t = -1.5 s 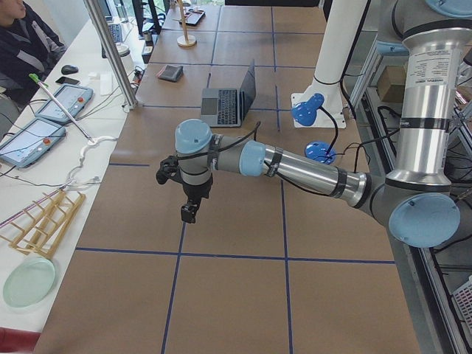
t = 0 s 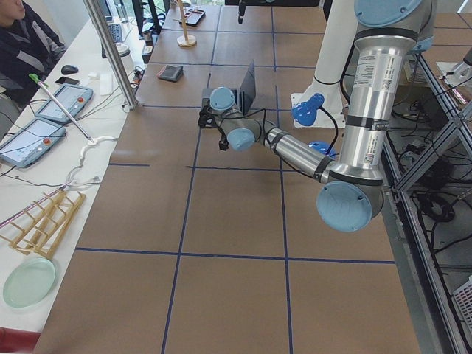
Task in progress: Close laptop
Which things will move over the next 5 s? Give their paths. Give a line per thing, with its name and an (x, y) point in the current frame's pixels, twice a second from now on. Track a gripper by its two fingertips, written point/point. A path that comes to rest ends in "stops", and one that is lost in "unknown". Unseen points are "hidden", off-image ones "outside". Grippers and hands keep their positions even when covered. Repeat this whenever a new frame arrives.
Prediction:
robot's left gripper: (226, 147)/(232, 129) (248, 131)/(252, 113) (259, 122)/(263, 106) (270, 107)/(271, 103) (270, 97)/(271, 97) (269, 97)/(270, 97) (265, 97)/(265, 97) (259, 97)/(259, 97) (256, 97)/(256, 97) (253, 98)/(253, 98) (245, 99)/(245, 99)
robot's right gripper: (241, 24)/(241, 23) (253, 33)/(252, 33) (263, 45)/(260, 45) (270, 55)/(269, 55) (270, 60)/(270, 60) (268, 62)/(268, 62) (267, 62)/(267, 62) (260, 62)/(260, 62) (253, 61)/(253, 61) (244, 62)/(244, 62) (235, 63)/(235, 63)

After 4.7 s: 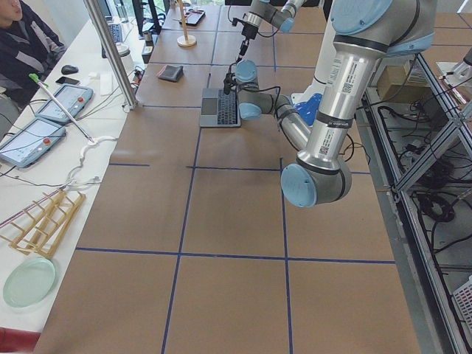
grey laptop: (226, 100) (225, 100) (223, 100) (222, 101) (221, 103) (221, 105) stops
robot's left gripper: (251, 98)/(251, 98) (240, 100)/(240, 100) (229, 103)/(229, 103) (219, 108)/(219, 107) (210, 118)/(210, 118) (208, 122)/(208, 122) (202, 126)/(202, 121) (190, 150)/(192, 134) (178, 182)/(187, 165) (176, 221)/(188, 200) (206, 257)/(213, 230)
robot's right gripper: (240, 63)/(240, 63) (231, 63)/(231, 63) (227, 67)/(227, 67) (222, 74)/(222, 74) (218, 82)/(218, 82) (216, 84)/(216, 84) (211, 77)/(212, 75) (207, 57)/(209, 50) (212, 30)/(212, 24) (223, 12)/(220, 6) (233, 6)/(231, 1)

